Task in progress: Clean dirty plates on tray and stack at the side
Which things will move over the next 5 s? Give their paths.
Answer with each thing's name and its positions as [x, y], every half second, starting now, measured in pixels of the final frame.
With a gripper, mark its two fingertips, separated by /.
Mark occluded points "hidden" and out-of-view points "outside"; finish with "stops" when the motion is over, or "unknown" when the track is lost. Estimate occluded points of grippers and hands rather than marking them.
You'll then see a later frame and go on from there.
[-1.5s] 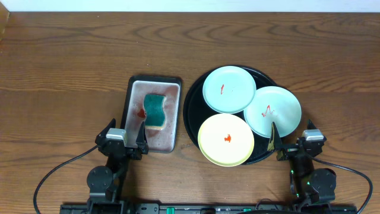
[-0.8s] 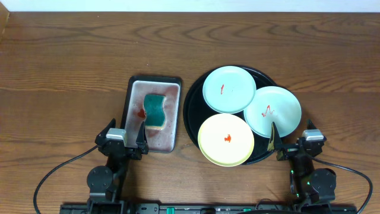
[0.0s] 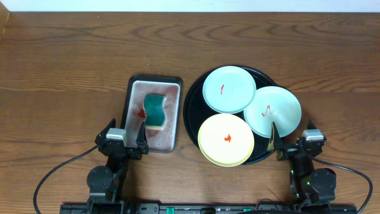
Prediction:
robot's left gripper: [119, 116]/[147, 122] [119, 116]/[147, 122] [119, 116]/[147, 122] [119, 116]/[147, 122] [119, 116]/[147, 122] [121, 122]/[148, 126] [119, 118]/[146, 118] [124, 95]/[148, 93] [152, 102]/[169, 103] [161, 106]/[162, 107] [151, 105]/[167, 105]
robot's right gripper: [274, 123]/[306, 121] [274, 123]/[306, 121] [274, 123]/[306, 121] [274, 123]/[306, 121] [273, 123]/[305, 119] [271, 125]/[301, 123] [261, 122]/[290, 119] [255, 122]/[282, 118] stops

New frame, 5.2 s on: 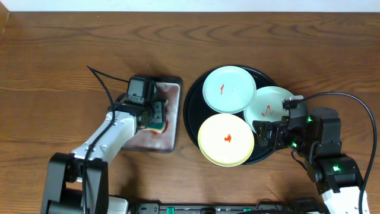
green and yellow sponge: [157, 115] [155, 110] [152, 105] [150, 100] [151, 91] [151, 90] [151, 91] [151, 92] [152, 102] [159, 116] [168, 123]
robot's left gripper: [152, 107]/[168, 107] [160, 110]/[162, 110] [151, 99]/[152, 99] [150, 95]/[151, 95] [151, 87]/[152, 87] [151, 86]/[152, 86] [151, 87]/[152, 87] [151, 87]/[152, 87] [155, 98]/[156, 98] [161, 112]/[162, 112] [172, 117]/[174, 117]
robot's right gripper: [255, 122]/[282, 118] [254, 123]/[281, 119] [249, 129]/[274, 124] [243, 134]/[267, 130] [242, 136]/[264, 133] [243, 135]/[263, 132] [245, 138]/[262, 138] [244, 142]/[262, 143] [243, 140]/[258, 141] stops

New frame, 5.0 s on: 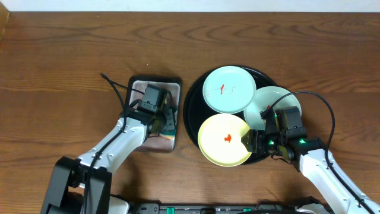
green and yellow sponge: [168, 123] [170, 117] [170, 112] [169, 112] [189, 110] [219, 125] [228, 137] [223, 133] [226, 140] [201, 131] [176, 121]
robot's left gripper: [172, 117]/[174, 117] [177, 114]/[178, 114] [172, 103]/[173, 103] [173, 108]/[175, 108] [185, 106]/[186, 107] [235, 127]/[236, 128] [233, 139]/[234, 139] [227, 123]/[228, 123] [236, 141]/[237, 141] [218, 122]/[219, 122] [173, 107]/[174, 107]
robot's right gripper: [243, 140]/[258, 141] [242, 140]/[258, 142] [244, 142]/[257, 144] [246, 146]/[254, 147] [249, 144]/[249, 144] [249, 145]/[249, 145] [248, 145]/[248, 145] [248, 145]/[248, 145] [248, 145]/[248, 145] [246, 145]/[250, 145] [246, 146]/[251, 146]

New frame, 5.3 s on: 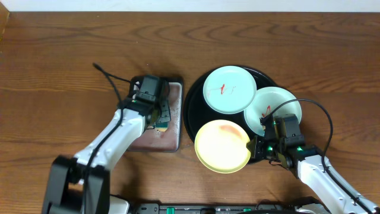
yellow plate: [223, 146] [222, 146] [222, 146] [222, 146] [222, 146] [222, 146] [222, 146] [224, 142] [228, 133] [240, 115] [225, 108]
robot's left gripper: [164, 109]/[165, 109] [155, 113]/[175, 112] [159, 122]/[166, 122] [153, 121]/[171, 122] [151, 108]/[171, 108] [161, 107]/[162, 107] [149, 108]/[172, 108] [146, 122]/[169, 120] stops
robot's right gripper: [248, 146]/[249, 146] [247, 145]/[249, 145] [246, 147]/[248, 147] [246, 147]/[248, 147] [246, 147]/[247, 147] [246, 147]/[247, 147] [245, 145]/[248, 146] [247, 149]/[247, 149] [254, 130]/[254, 130] [267, 109]/[267, 109] [248, 97]/[248, 97]

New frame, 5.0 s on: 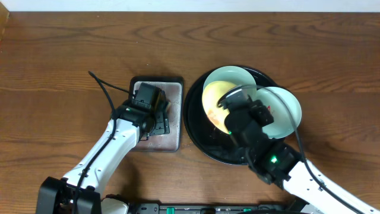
yellow plate: [225, 108] [218, 104] [230, 102] [237, 102] [235, 104] [226, 103] [228, 100] [248, 96] [306, 88] [344, 110] [332, 112]
robot's right gripper: [248, 97]/[248, 97] [235, 94]/[235, 94] [245, 93]/[245, 93] [268, 97]/[268, 97] [259, 97]/[259, 97] [237, 92]/[237, 92] [239, 92]/[239, 92] [273, 90]/[273, 90] [329, 103]/[329, 103] [359, 133]/[359, 133] [348, 124]/[352, 133]

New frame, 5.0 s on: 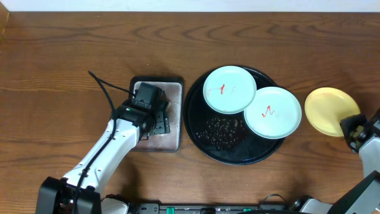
pale blue plate with red zigzag: [273, 112] [273, 112] [273, 112] [272, 109] [261, 117] [250, 126] [241, 132] stops
robot's left gripper: [146, 121]/[169, 120] [146, 121]/[169, 120] [146, 121]/[169, 120] [146, 121]/[169, 120] [146, 121]/[169, 120] [146, 121]/[169, 119] [147, 120]/[169, 119] [148, 117]/[170, 116] [154, 111]/[172, 110] [163, 111]/[165, 111] [164, 107]/[165, 107]
robot's right gripper: [348, 124]/[352, 133] [302, 103]/[313, 109] [296, 110]/[306, 114] [297, 114]/[297, 114] [309, 109]/[309, 109] [275, 127]/[275, 127] [266, 135]/[266, 135] stops

